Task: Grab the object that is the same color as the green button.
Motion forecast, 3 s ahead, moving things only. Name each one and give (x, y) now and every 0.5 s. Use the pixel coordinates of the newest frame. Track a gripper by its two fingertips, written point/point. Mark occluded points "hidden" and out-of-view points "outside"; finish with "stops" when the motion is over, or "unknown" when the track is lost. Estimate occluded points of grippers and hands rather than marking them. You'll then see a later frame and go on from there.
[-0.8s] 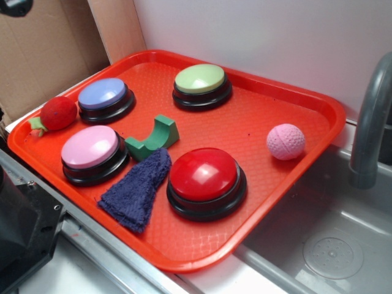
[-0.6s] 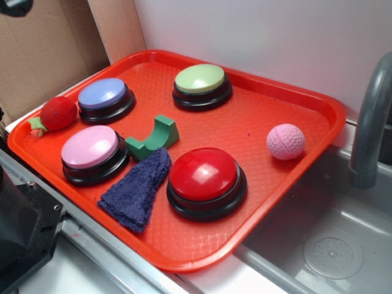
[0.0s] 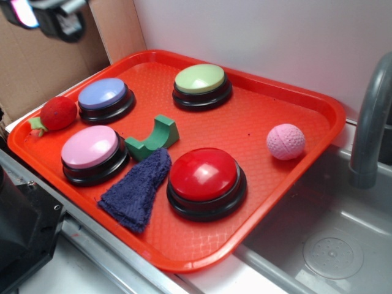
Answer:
green arch block: (153, 140) (153, 140) (153, 140) (153, 140) (152, 139) (147, 126) (138, 89)
robot's right gripper: (36, 28)/(70, 36) (94, 70)/(135, 82) (124, 104)/(164, 116) (141, 129)/(179, 143) (153, 137)/(186, 149) (149, 133)/(177, 144) (135, 53)/(163, 60)

